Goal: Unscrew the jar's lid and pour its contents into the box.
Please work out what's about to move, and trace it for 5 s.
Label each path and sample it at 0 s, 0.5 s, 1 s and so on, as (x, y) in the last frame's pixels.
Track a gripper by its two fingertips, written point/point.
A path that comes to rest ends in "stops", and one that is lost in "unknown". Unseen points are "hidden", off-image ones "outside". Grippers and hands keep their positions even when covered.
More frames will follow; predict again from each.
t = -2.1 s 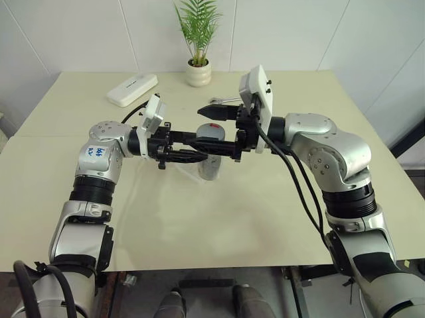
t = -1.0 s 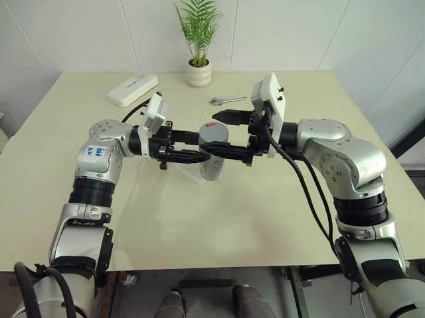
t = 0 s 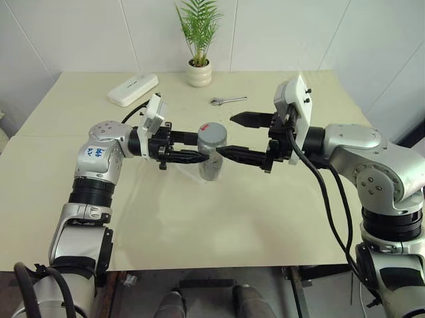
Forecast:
right gripper: (215, 149)/(229, 119) (189, 139)/(205, 110) (185, 138)/(200, 110) (187, 141)/(202, 115) (197, 145)/(212, 117) (199, 146)/(213, 118) (197, 146)/(210, 118) (197, 144)/(208, 118) (198, 141)/(207, 119) (196, 142)/(203, 120) (196, 143)/(202, 121)

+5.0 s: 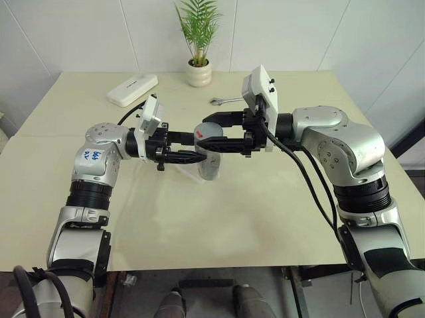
silver jar with red stripe: (209, 154) (212, 167) (202, 143) (181, 118) (177, 114) (177, 113) (186, 116) (198, 133) (212, 112) (184, 114) (166, 126)
gray lid with red arrow: (209, 134) (221, 102) (251, 124) (275, 172) (281, 182) stops
left gripper: (207, 157)/(208, 140) (209, 171)/(212, 154) (200, 147)/(201, 130) (182, 123)/(178, 107) (178, 118)/(174, 104) (178, 119)/(173, 103) (189, 124)/(183, 109) (200, 139)/(198, 131) (215, 123)/(212, 118) (185, 112)/(181, 120) (170, 122)/(162, 128)
right gripper: (196, 143)/(202, 121) (206, 112)/(215, 87) (238, 130)/(250, 111) (262, 172)/(276, 162) (263, 182)/(284, 170) (264, 184)/(281, 161) (268, 181)/(283, 155) (267, 176)/(284, 151) (265, 174)/(282, 149) (268, 175)/(284, 150) (269, 174)/(283, 149)

